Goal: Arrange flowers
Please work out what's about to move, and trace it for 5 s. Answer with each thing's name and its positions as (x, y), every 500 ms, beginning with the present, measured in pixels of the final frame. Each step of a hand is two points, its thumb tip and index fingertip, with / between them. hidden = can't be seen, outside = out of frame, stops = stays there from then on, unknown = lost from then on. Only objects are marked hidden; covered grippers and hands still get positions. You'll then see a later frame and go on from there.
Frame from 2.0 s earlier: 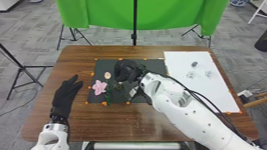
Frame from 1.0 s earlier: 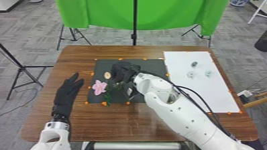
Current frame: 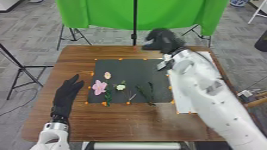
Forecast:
small bluish-white flower: hidden hidden (191, 75) (168, 72) (143, 72) (130, 86) stops
right robot hand: (142, 48)/(146, 40) (168, 61)/(171, 57) (192, 74)/(194, 73) (169, 72)/(171, 70) (144, 72)/(144, 69) (131, 86)/(131, 82) (131, 86)/(132, 82) (146, 68)/(149, 62) (182, 51)/(188, 44) (205, 69)/(211, 66) (205, 73)/(209, 75)

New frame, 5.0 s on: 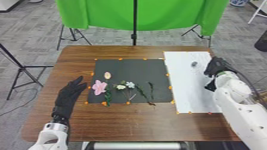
light blue star-shaped flower: (209, 74) (159, 69) (145, 80) (145, 85) stops
right robot hand: (205, 73)/(209, 75) (159, 68)/(160, 66) (142, 78)/(145, 78) (141, 79)/(146, 74) (180, 56)/(188, 50) (193, 69)/(196, 64) (189, 70)/(195, 66) (191, 78)/(195, 74) (179, 79)/(181, 75) (167, 81)/(168, 77) (157, 88)/(160, 84)

